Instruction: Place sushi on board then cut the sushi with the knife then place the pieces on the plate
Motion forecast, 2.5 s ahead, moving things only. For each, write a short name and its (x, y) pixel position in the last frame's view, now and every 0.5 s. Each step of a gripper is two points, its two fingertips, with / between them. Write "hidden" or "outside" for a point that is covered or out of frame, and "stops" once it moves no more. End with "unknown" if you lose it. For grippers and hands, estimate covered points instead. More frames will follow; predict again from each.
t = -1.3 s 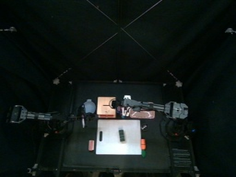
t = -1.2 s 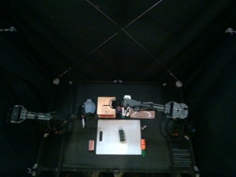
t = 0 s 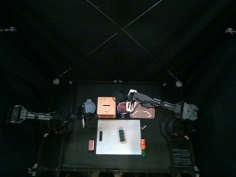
red plastic knife: (121, 105) (128, 107) (130, 119) (129, 127) (127, 126) (126, 127)
left gripper: (95, 116)/(95, 118) (97, 116)/(97, 118) (101, 119)/(101, 121) (108, 124)/(108, 129) (114, 124)/(114, 132) (115, 123)/(116, 131)
right gripper: (122, 103)/(122, 105) (132, 106)/(132, 108) (135, 119)/(135, 120) (135, 126)/(135, 127) (133, 125)/(133, 127) (131, 126)/(131, 128)

